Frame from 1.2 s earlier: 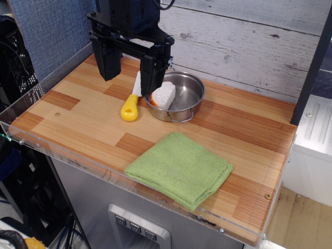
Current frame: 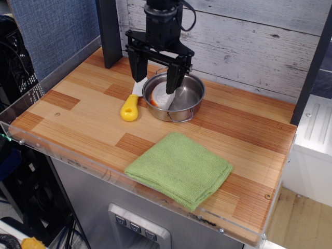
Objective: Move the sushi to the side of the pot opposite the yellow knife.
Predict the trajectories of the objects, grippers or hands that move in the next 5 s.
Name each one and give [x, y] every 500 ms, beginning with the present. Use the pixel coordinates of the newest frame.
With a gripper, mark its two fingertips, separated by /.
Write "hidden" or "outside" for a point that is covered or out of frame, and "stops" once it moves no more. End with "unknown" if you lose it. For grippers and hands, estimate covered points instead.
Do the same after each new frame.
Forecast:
white and orange sushi: [163, 95] [163, 95] [163, 95] [166, 97] [171, 99] [175, 96] [197, 74] [230, 87] [240, 116] [221, 127] [215, 130]
black robot gripper: [140, 80]/[171, 92] [143, 83]/[174, 95] [146, 87]/[178, 98] [151, 91]/[181, 101] [158, 96]/[184, 106] [164, 94]/[188, 103] [187, 70]/[212, 81] [219, 83]/[245, 96] [228, 111]/[253, 126] [207, 121]/[236, 136] [201, 114]/[236, 128]

